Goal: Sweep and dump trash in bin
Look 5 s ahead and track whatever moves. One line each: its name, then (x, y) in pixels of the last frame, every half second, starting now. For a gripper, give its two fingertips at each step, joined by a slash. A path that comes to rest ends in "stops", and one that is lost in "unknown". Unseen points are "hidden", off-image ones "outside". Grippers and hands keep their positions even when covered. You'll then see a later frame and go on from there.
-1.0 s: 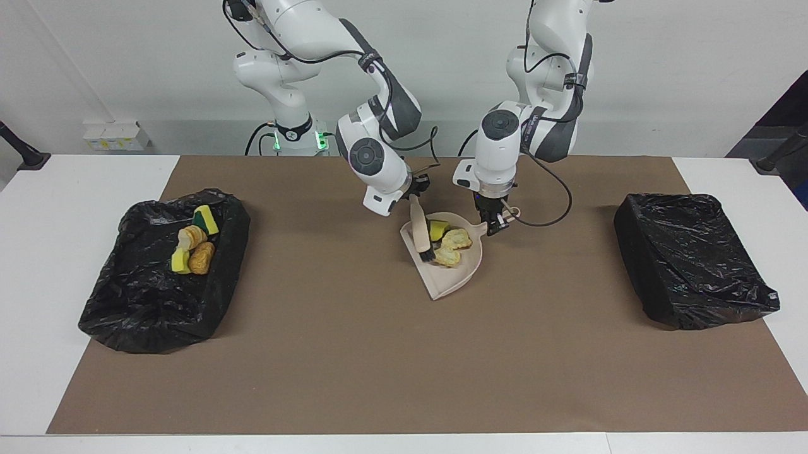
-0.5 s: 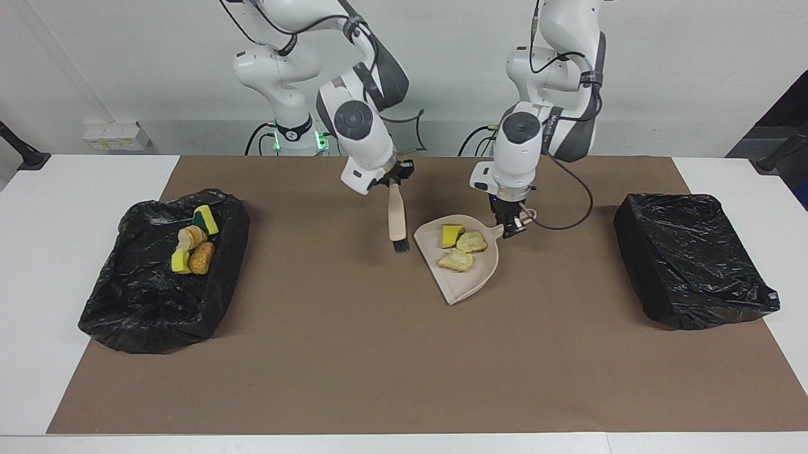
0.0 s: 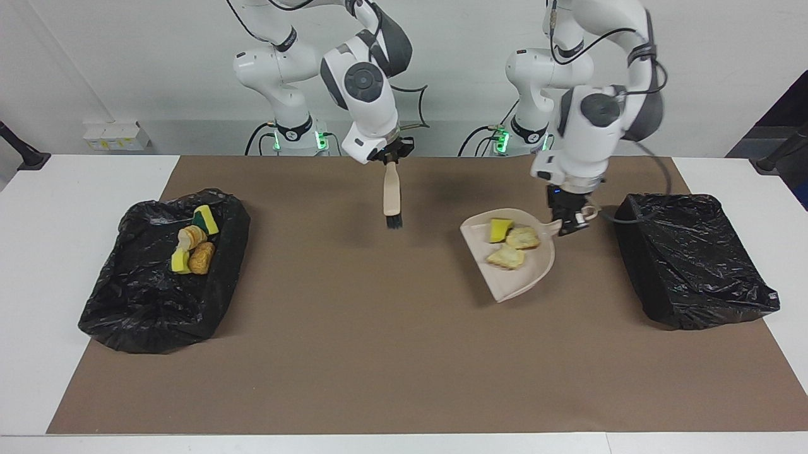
beige dustpan: (513, 251) (667, 234) (721, 228) (750, 223) (771, 210) (776, 200) (674, 234) (582, 263) (493, 286) (449, 293) (415, 301)
yellow sponge: (500, 230) (641, 212) (688, 207) (681, 219) (662, 218) (651, 213) stops
small croissant: (523, 237) (674, 216) (724, 209) (710, 215) (686, 217) (674, 216) stops
long croissant: (506, 257) (666, 239) (719, 233) (706, 244) (684, 250) (674, 251) stops
robot's left gripper: (595, 220)/(602, 230) (719, 197)/(732, 205) (793, 181)/(807, 189) outside outside outside (690, 191)/(705, 198) (576, 216)/(590, 220) (474, 239)/(487, 241) (422, 245)/(435, 245) (402, 257)/(414, 257)
robot's right gripper: (391, 155)/(400, 154) (392, 162)/(400, 161) (393, 169)/(401, 168) (389, 172)/(412, 171) (378, 191)/(410, 189) (344, 202)/(382, 203) (292, 171)/(334, 177) (206, 134)/(248, 144) (187, 154)/(230, 157) (226, 158)/(269, 160) (215, 156)/(260, 157)

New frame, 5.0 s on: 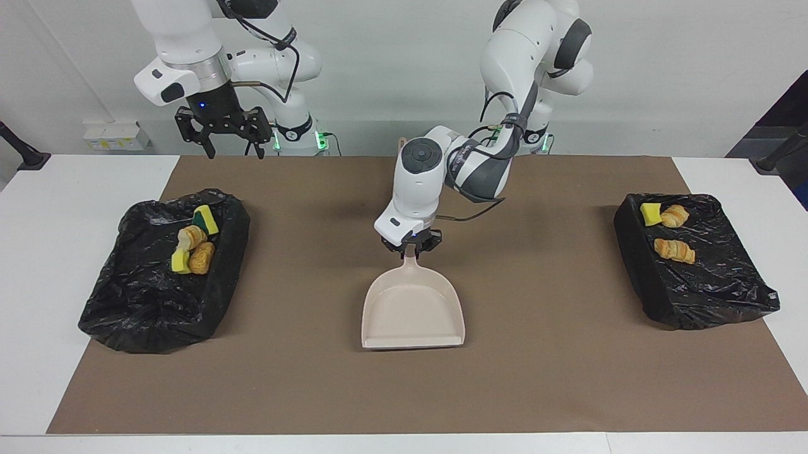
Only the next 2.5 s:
robot's left gripper: (401, 257)/(413, 257) (402, 259)/(418, 259) (431, 249)/(469, 252) (516, 212)/(561, 215) (588, 150)/(636, 157) (601, 132)/(651, 140)
robot's right gripper: (214, 157)/(260, 158) (212, 155)/(259, 155) (206, 154)/(253, 155) (195, 152)/(241, 154) stops

